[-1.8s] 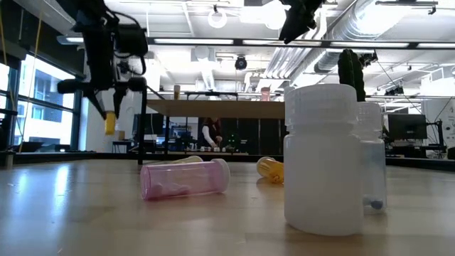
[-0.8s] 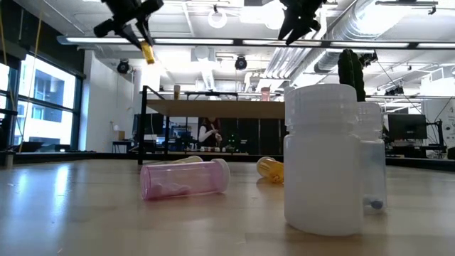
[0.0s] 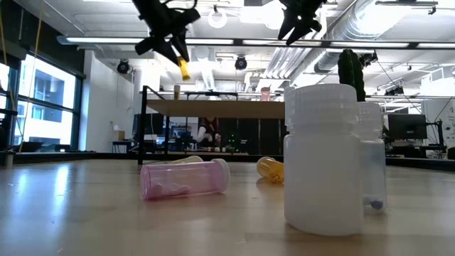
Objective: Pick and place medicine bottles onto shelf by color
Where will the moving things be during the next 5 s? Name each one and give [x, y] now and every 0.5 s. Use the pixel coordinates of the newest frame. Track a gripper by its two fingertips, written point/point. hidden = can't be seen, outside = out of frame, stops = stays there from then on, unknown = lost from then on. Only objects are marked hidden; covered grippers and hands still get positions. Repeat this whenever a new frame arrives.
amber pill bottle: [183, 68] [175, 86] [173, 88] [172, 90] stops
robot's left gripper: [180, 63]/[186, 60] [173, 80]/[180, 79] [169, 85]/[176, 84] [170, 87]/[177, 87] [167, 89]/[178, 87] [166, 87]/[178, 86] [163, 75]/[175, 72] [165, 51]/[174, 43] [167, 46]/[174, 35] [170, 48]/[176, 31] [162, 43]/[166, 24]
robot's right gripper: [279, 40]/[286, 45] [279, 40]/[286, 45] [279, 40]/[286, 45] [279, 40]/[286, 45] [279, 40]/[286, 45] [279, 40]/[286, 45] [277, 38]/[285, 45] [271, 31]/[279, 39] [263, 16]/[271, 28] [269, 17]/[277, 33] [287, 25]/[297, 43]

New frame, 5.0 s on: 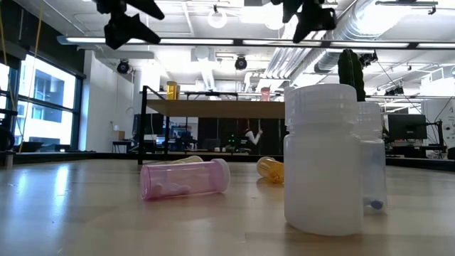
amber pill bottle: [273, 170] [273, 170] [273, 170] [273, 170] [273, 170] [273, 170] [273, 170] [256, 145] [239, 120] [207, 88] [190, 63]
robot's left gripper: [162, 43]/[166, 24] [162, 44]/[166, 26] [148, 57]/[152, 45] [148, 37]/[149, 23] [148, 36]/[149, 23] [148, 36]/[148, 23] [148, 35]/[148, 23] [148, 35]/[148, 23] [145, 29]/[146, 17] [144, 32]/[147, 21] [144, 36]/[148, 27]
robot's right gripper: [287, 25]/[297, 43] [278, 50]/[295, 66] [244, 35]/[262, 56] [224, 45]/[245, 64] [242, 104]/[268, 115] [255, 145]/[283, 150] [259, 172]/[287, 174] [266, 172]/[278, 173] [242, 133]/[254, 136] [197, 81]/[205, 87] [184, 54]/[190, 59]

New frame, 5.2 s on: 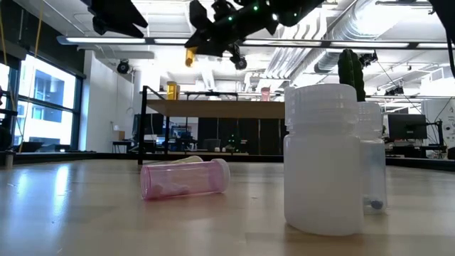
amber pill bottle: [190, 56] [193, 67] [191, 85] [191, 91] stops
robot's right gripper: [187, 46]/[192, 50] [189, 57]/[193, 58] [186, 75]/[191, 77] [186, 87]/[190, 87] [187, 90]/[191, 90] [187, 89]/[191, 90] [187, 90]/[191, 91] [186, 92]/[193, 94] [185, 87]/[192, 89] [188, 66]/[194, 69] [195, 33]/[201, 40]

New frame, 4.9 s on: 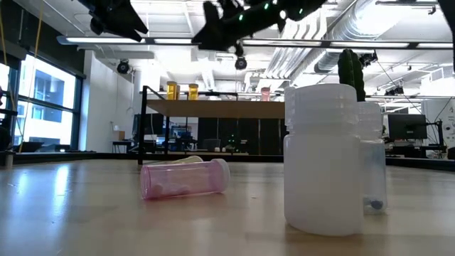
robot's left gripper: [142, 40]/[148, 33] [145, 38]/[148, 30] [150, 22]/[149, 5] outside stops
robot's right gripper: [192, 41]/[198, 46] [212, 3]/[217, 16] [248, 3]/[255, 19] [322, 12]/[322, 28] outside/[412, 14] outside outside outside outside outside outside

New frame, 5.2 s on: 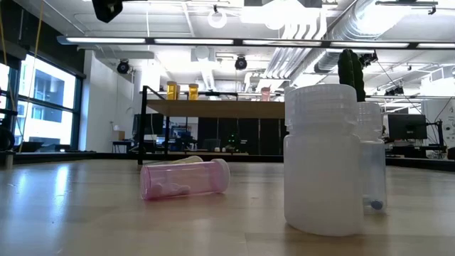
Tums bottle with blue label: hidden [385, 52] [327, 56] [291, 56] [296, 60] [290, 78] [291, 80] [291, 82] stops
robot's left gripper: outside outside [149, 2]/outside [151, 6]/outside [152, 8]/outside [151, 11]/outside stops
robot's right gripper: outside [382, 34]/[377, 53] [305, 47]/[310, 60] [291, 45]/[294, 54] [296, 52]/[297, 57] [292, 71]/[291, 74] [294, 77]/[292, 80] [292, 77]/[290, 80] [286, 64]/[285, 68] [282, 42]/[284, 49] [287, 31]/[291, 44]

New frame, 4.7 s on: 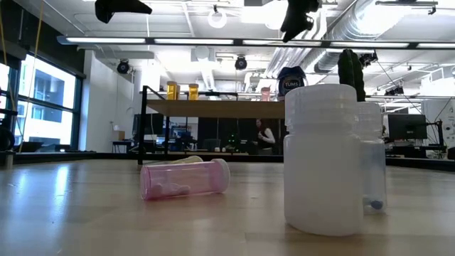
robot's left gripper: [153, 12]/outside [154, 14]/outside [166, 31]/[169, 13] [172, 49]/[175, 30] [170, 83]/[182, 63] [170, 136]/[188, 123] [170, 164]/[190, 154] [177, 168]/[198, 157] [177, 177]/[198, 172] [171, 176]/[181, 177] [171, 179]/[177, 179]
robot's right gripper: [282, 32]/[284, 42] [293, 32]/[300, 44] [324, 28]/[337, 38] [356, 32]/[370, 38] [358, 32]/[369, 38] [358, 32]/[367, 38] [356, 33]/[365, 37] [353, 33]/[363, 37] [352, 32]/[363, 37] stops

